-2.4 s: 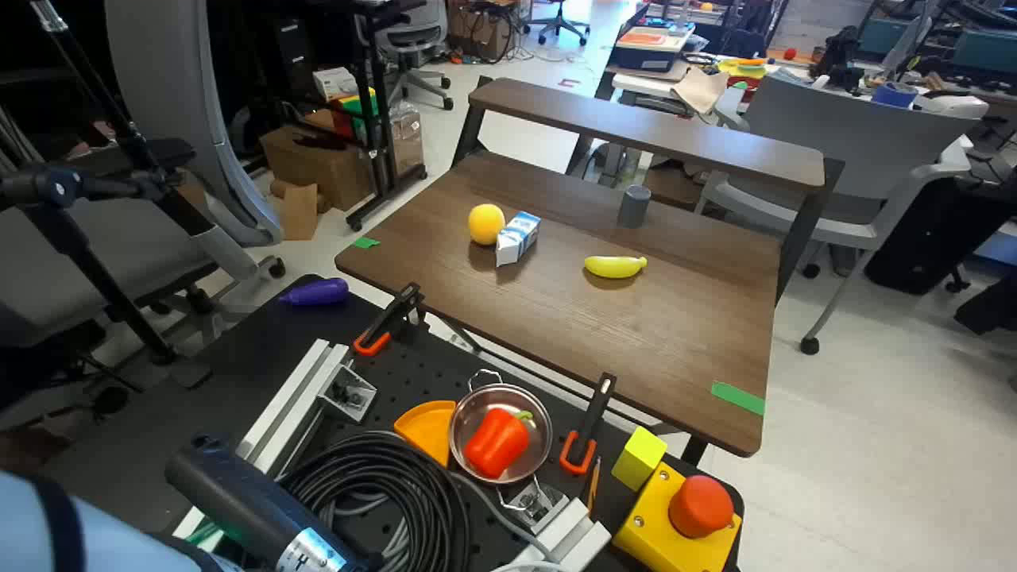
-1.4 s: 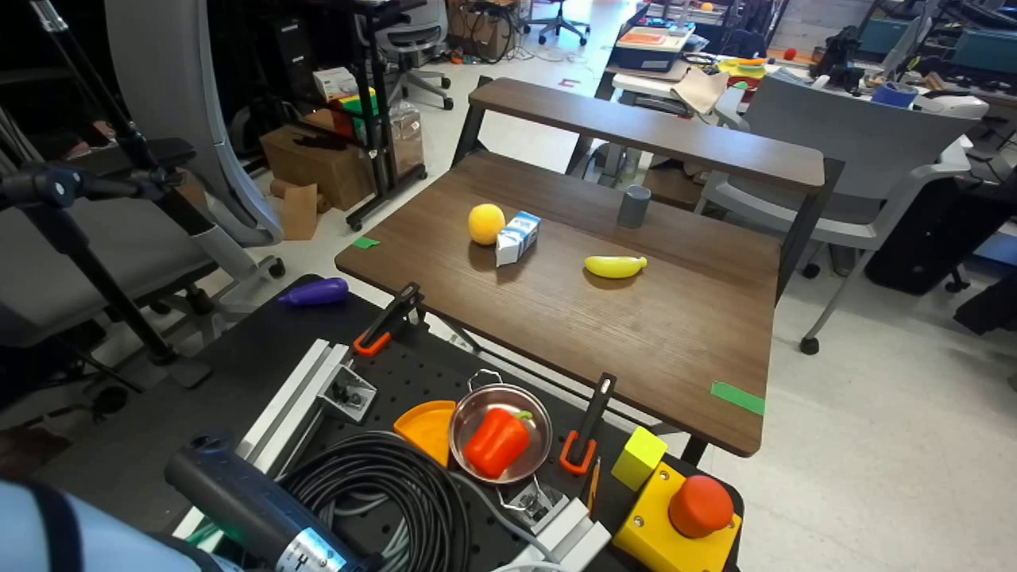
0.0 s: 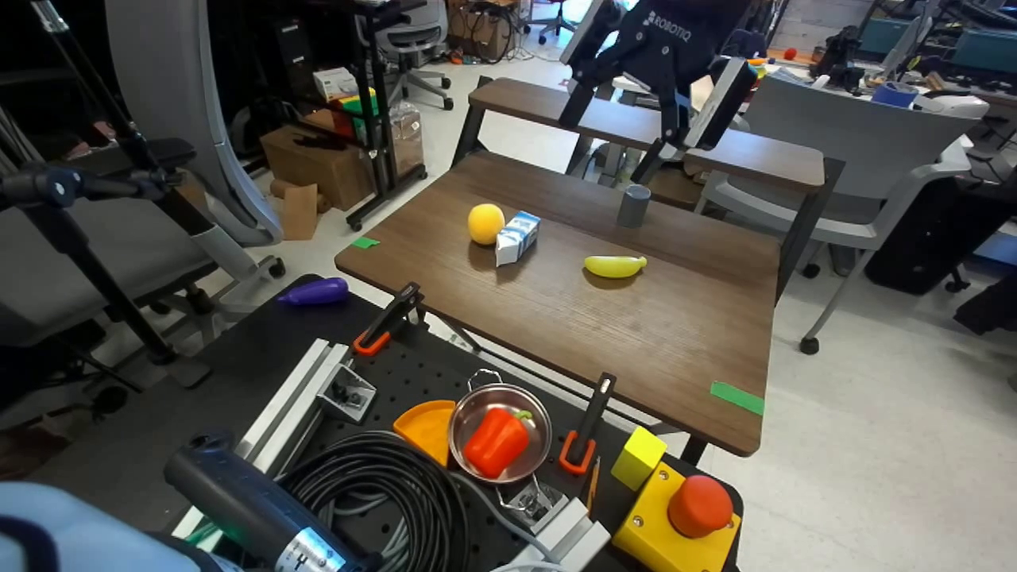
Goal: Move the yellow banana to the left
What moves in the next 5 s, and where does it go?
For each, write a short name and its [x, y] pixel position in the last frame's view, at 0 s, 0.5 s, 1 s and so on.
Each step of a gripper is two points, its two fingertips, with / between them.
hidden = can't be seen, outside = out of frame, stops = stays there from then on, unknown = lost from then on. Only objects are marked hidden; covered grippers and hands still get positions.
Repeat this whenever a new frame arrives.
yellow banana: [615, 267] [615, 267] [615, 267] [615, 267] [615, 267] [606, 255] [597, 243] [579, 222] [542, 184] [508, 160] [494, 175]
gripper: [639, 183]/[572, 133] [662, 206]/[612, 165] [652, 225]/[614, 191] [639, 256]/[609, 224] [635, 276]/[609, 245] [625, 272]/[611, 252] [617, 267]/[610, 258] [598, 227]/[590, 219] [565, 165]/[558, 158] [529, 169]/[521, 164] [510, 194]/[502, 190]

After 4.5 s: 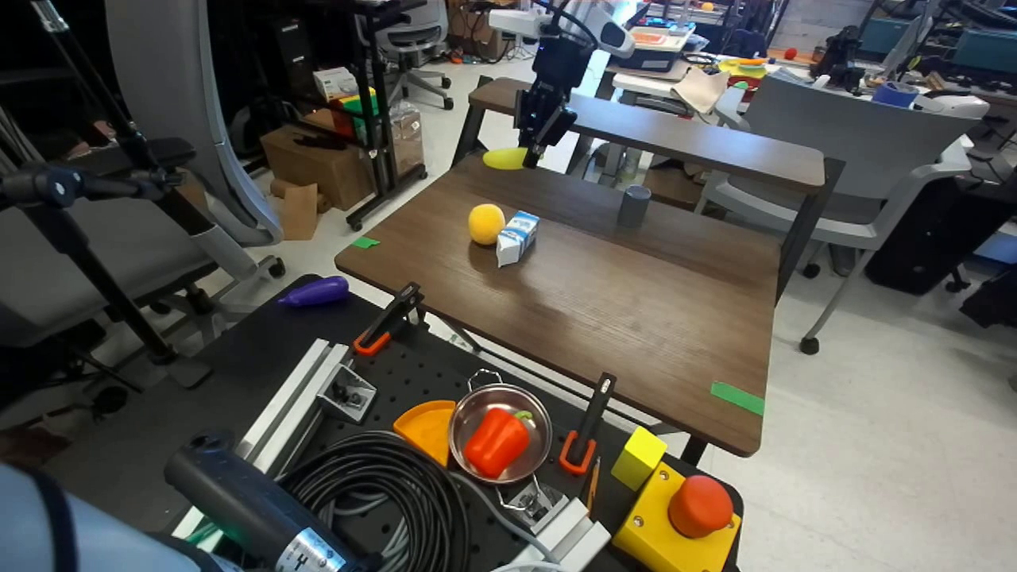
yellow banana: [508, 159] [495, 174] [481, 189] [476, 188] [472, 189] [475, 193] [482, 201] [490, 210] stops
gripper: [530, 167]/[522, 162] [511, 193]/[502, 189] [501, 195]/[492, 192] [495, 193]/[486, 190] [492, 194]/[482, 191] [495, 196]/[479, 191] [506, 192]/[472, 183] [507, 189]/[473, 180] [508, 182]/[473, 173] [511, 162]/[473, 154] [511, 162]/[473, 154]

